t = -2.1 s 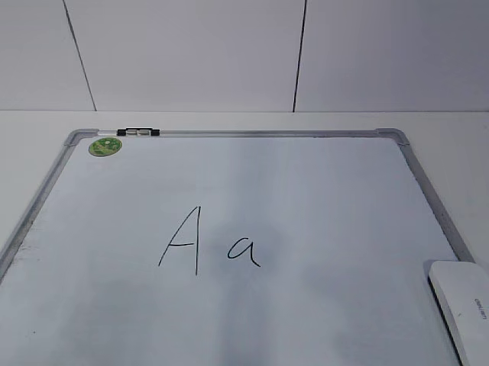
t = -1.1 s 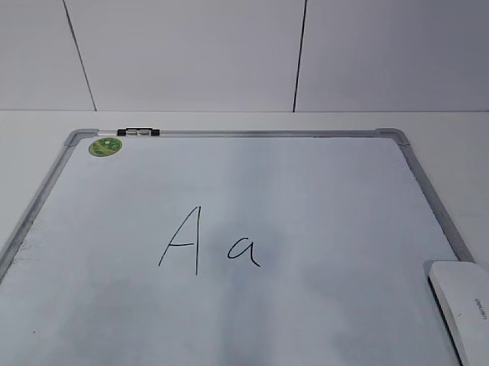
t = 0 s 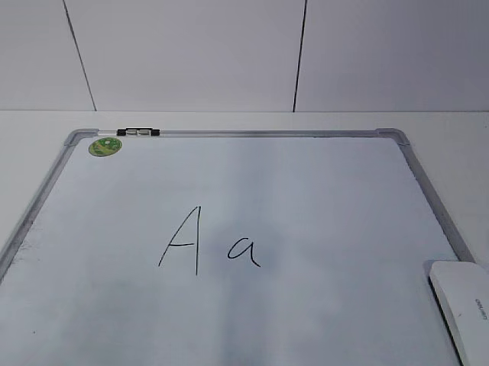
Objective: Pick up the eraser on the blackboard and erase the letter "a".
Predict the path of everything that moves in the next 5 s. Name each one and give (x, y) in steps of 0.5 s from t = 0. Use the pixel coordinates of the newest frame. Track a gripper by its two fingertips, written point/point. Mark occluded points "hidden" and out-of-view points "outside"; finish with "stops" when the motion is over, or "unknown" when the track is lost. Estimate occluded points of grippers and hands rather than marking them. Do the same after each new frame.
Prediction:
robot's right gripper: outside outside outside outside outside outside outside outside (484, 329)/outside (487, 329)/outside (482, 331)/outside

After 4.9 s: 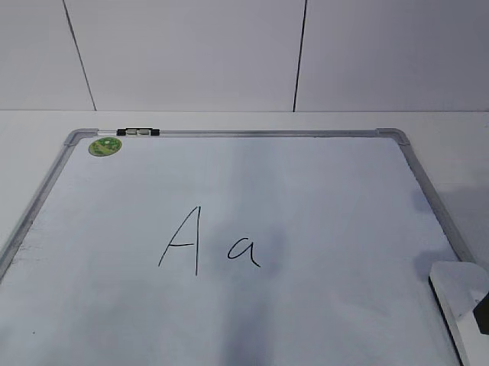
robot's right gripper: (483, 330)/outside (472, 350)/outside (466, 328)/outside (476, 311)/outside (463, 322)/outside (456, 319)/outside (454, 316)/outside (451, 324)/outside (451, 320)/outside (449, 326)/outside (450, 325)/outside

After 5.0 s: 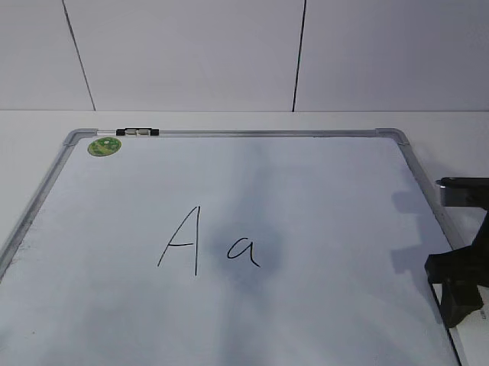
white board eraser: (479, 319) (479, 319) (479, 319) (479, 311) (478, 285) (473, 269) (465, 258) (459, 251) (457, 250) stops
robot's left gripper: outside outside outside outside outside outside outside outside outside/(17, 201) (21, 201)/(45, 202) (35, 213)/(57, 214)
robot's right gripper: (450, 325)/outside (450, 325)/outside (450, 325)/outside (452, 321)/outside (457, 298)/outside (443, 251)/outside (433, 251)/(487, 254) (432, 251)/(487, 254) (428, 251)/(483, 255) (427, 247)/(481, 250) (427, 247)/(481, 250)

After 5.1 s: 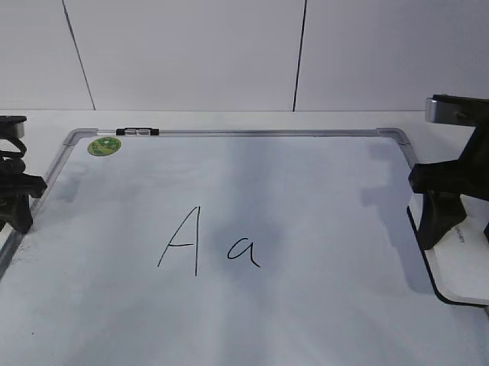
white board eraser: (455, 247) (453, 247) (452, 247) (452, 247) (452, 247) (448, 243) (404, 242) (351, 240) (323, 237) (303, 250) (274, 255)
robot's left gripper: (36, 218)/(58, 219) (30, 218)/(52, 219) (37, 217)/(52, 217) (40, 220)/(54, 220) (46, 221)/(52, 221) stops
robot's right gripper: (426, 247)/(481, 250) (425, 247)/(480, 250) (424, 247)/(478, 251) (424, 247)/(478, 251) (424, 247)/(478, 251) (424, 248)/(478, 251) (377, 238)/(425, 233) (325, 245)/(369, 234) (302, 238)/(343, 227) (277, 255)/(317, 238) (247, 258)/(286, 238)

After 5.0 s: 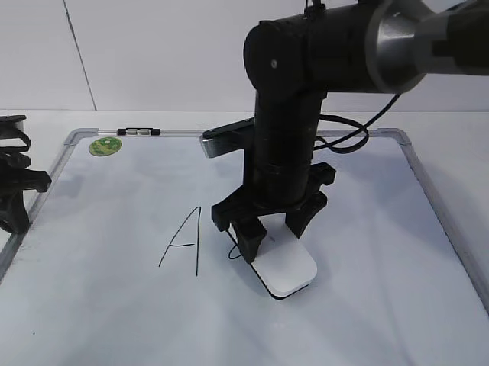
white board eraser: (272, 255) (270, 254) (266, 255) (265, 255) (264, 256) (262, 257) (269, 251) (280, 243) (274, 247) (267, 252) (259, 258)
robot's right gripper: (247, 259)/(286, 239) (248, 263)/(286, 242) (242, 261)/(279, 241) (240, 262)/(278, 243) (237, 265)/(275, 245) (241, 263)/(278, 242) (252, 254)/(289, 235) (259, 249)/(296, 231) (246, 259)/(283, 238) (217, 283)/(255, 258) (227, 273)/(265, 251)

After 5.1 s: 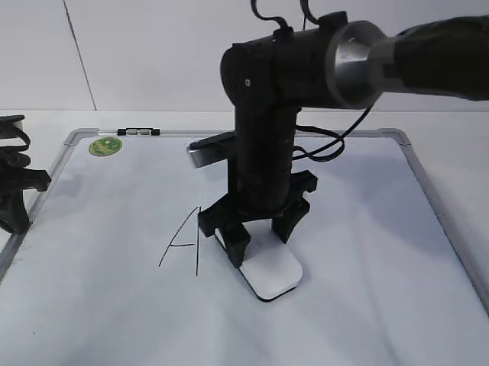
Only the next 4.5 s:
white board eraser: (258, 259) (264, 254) (259, 259) (259, 260) (281, 240) (282, 240) (276, 245) (258, 260) (249, 269) (261, 257)
robot's right gripper: (238, 263)/(276, 244) (260, 246)/(297, 231) (226, 273)/(265, 251) (230, 270)/(268, 248) (263, 244)/(300, 229) (259, 245)/(297, 231) (250, 254)/(287, 236) (232, 269)/(270, 247) (222, 278)/(260, 254) (238, 263)/(276, 244)

